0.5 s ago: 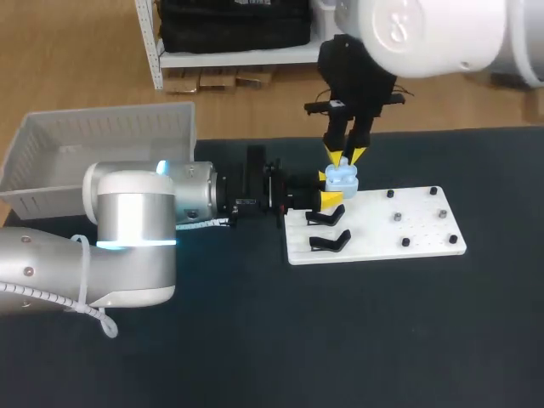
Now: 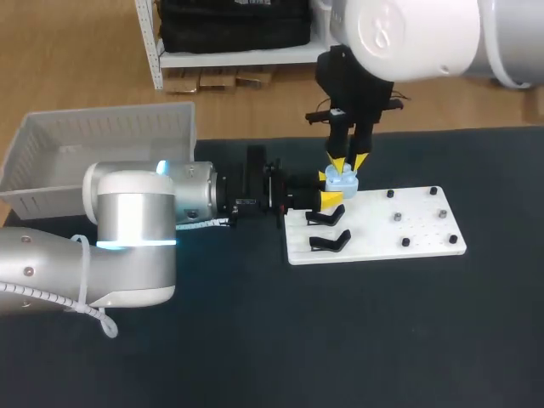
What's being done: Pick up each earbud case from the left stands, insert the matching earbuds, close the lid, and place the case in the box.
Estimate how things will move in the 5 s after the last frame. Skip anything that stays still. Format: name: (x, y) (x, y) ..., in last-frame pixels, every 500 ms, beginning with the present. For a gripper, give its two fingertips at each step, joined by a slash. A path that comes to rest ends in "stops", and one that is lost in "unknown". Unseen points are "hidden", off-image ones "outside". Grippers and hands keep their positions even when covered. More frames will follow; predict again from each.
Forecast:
light blue earbud: (347, 170) (345, 171) (342, 172) (340, 173) (338, 173) (337, 174) (337, 176) stops
robot's right gripper: (342, 172)/(351, 171) (336, 174)/(345, 172) (336, 174)/(344, 172) (335, 176)/(343, 174) (333, 176)/(341, 174) (333, 177)/(341, 175) (332, 179)/(340, 176) (333, 180)/(341, 177) (325, 181)/(346, 173) (329, 152)/(375, 151) (340, 160)/(392, 163)

